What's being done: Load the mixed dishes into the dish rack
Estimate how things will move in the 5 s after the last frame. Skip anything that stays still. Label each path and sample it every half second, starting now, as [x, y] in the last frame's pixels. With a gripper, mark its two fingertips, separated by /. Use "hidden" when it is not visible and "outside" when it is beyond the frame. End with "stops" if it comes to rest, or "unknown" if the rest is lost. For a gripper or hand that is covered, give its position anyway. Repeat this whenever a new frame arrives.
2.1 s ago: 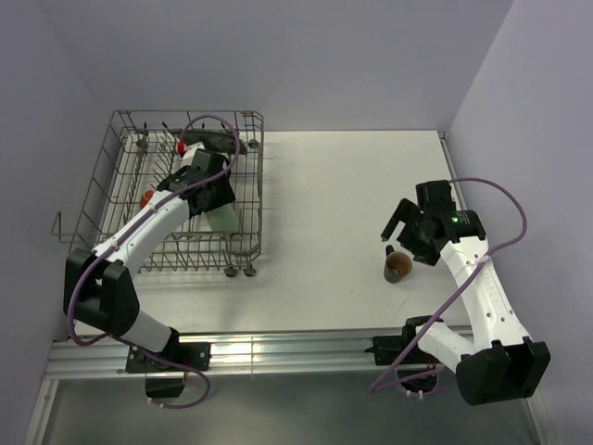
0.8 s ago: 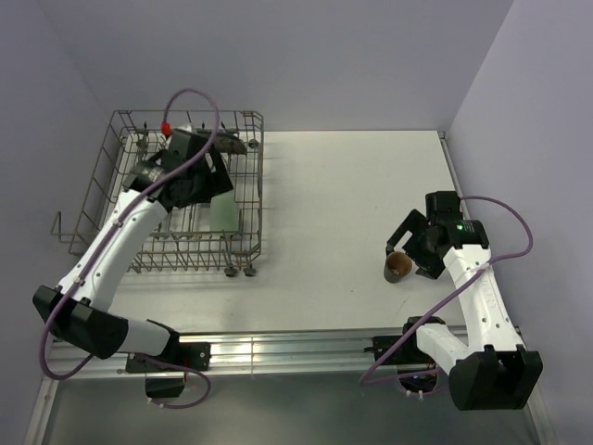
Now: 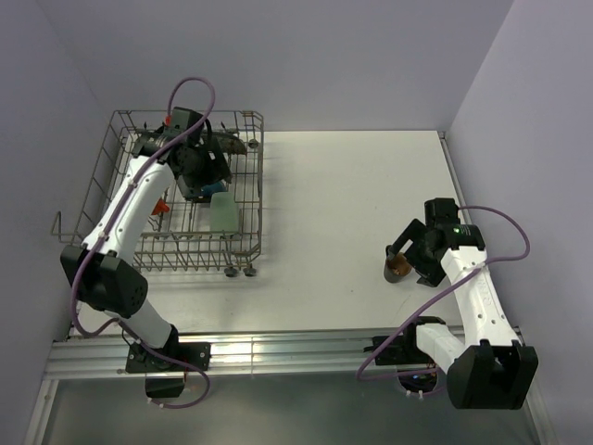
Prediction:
pale green cup: [224, 212] [224, 212] [222, 215] [219, 215] [214, 212] [206, 196] [179, 173] [157, 161] [156, 162] [157, 167] [158, 173]
robot's left gripper: [203, 192]/[229, 181] [209, 206]/[236, 200] [206, 209]/[233, 205] [207, 209]/[231, 206] [201, 204]/[226, 201] [197, 195]/[222, 190] [159, 159]/[185, 146] [129, 154]/[149, 137] [137, 160]/[155, 146] [142, 165]/[159, 150] [138, 172]/[161, 153]
robot's right gripper: [393, 258]/[418, 280] [392, 258]/[417, 279] [392, 257]/[417, 279] [391, 256]/[417, 277] [391, 255]/[417, 276] [392, 250]/[418, 271] [390, 239]/[416, 259] [384, 236]/[410, 253] stops

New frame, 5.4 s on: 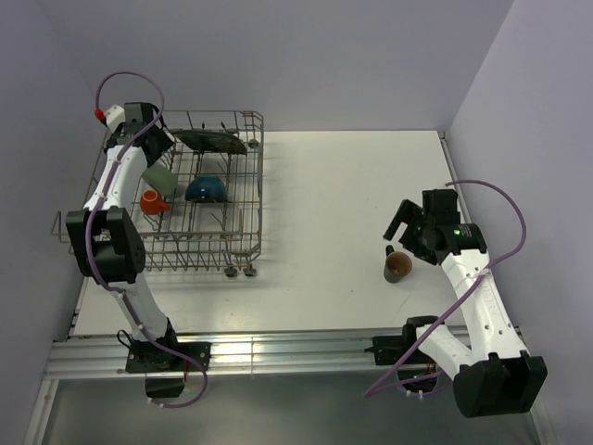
dark mug with brown interior: [397, 266] [397, 266] [398, 265] [397, 229] [371, 154] [331, 122] [310, 121] [304, 124] [301, 126] [301, 129] [302, 131]
robot's left gripper: [138, 171]/[160, 149] [181, 141]/[198, 116] [225, 144]/[240, 123] [241, 139]/[252, 121] [273, 137]/[278, 113] [291, 135]/[293, 108] [293, 136]/[294, 108] [293, 134]/[294, 108] [293, 136]/[293, 108] [294, 140]/[294, 111] [294, 142]/[295, 120]
robot's right gripper: [387, 237]/[415, 253] [402, 253]/[428, 275] [396, 273]/[412, 290] [405, 263]/[407, 265] [370, 158]/[371, 160] [318, 131]/[318, 134] [307, 128]/[306, 130] [297, 134]/[296, 137] [296, 135]/[295, 138] [296, 141]/[295, 144] [297, 144]/[297, 147]

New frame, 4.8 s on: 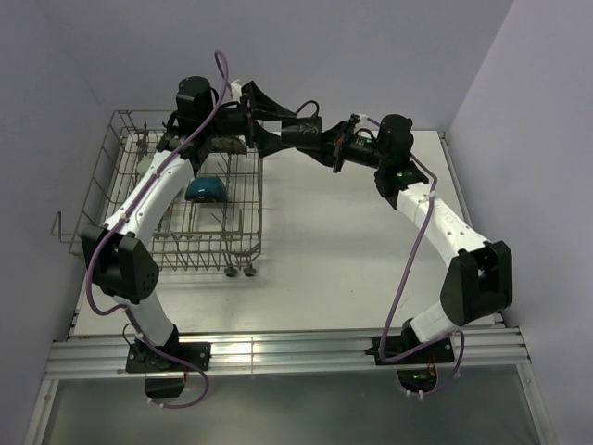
dark mug with brown interior: [301, 131] [295, 131] [279, 132] [229, 143] [174, 163] [120, 183] [112, 198] [122, 201] [119, 198] [116, 195] [117, 192]
robot's left gripper: [294, 142]/[295, 116] [294, 141]/[295, 121] [287, 139]/[288, 119] [217, 151]/[226, 135] [133, 168]/[145, 150] [95, 181]/[109, 164] [99, 200]/[114, 185] [110, 201]/[125, 188] [107, 199]/[122, 186] [103, 196]/[118, 182] [100, 192]/[115, 178]
robot's right gripper: [297, 144]/[296, 147] [297, 143]/[297, 147] [304, 141]/[302, 171] [352, 158]/[358, 183] [352, 192]/[366, 211] [350, 209]/[366, 225] stops

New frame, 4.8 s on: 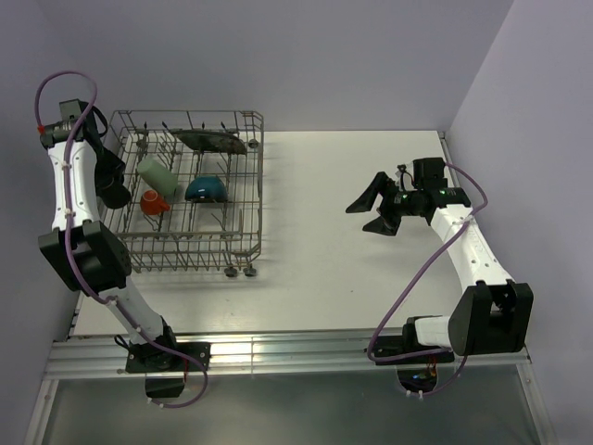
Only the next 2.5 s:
dark mug with brown interior: [114, 193] [121, 191] [127, 200] [128, 203] stops
robot's left gripper: [101, 194]/[116, 180] [109, 191]/[124, 178] [116, 200]/[131, 188] [114, 206]/[135, 189] [117, 208]/[139, 187] [164, 174]/[183, 145]

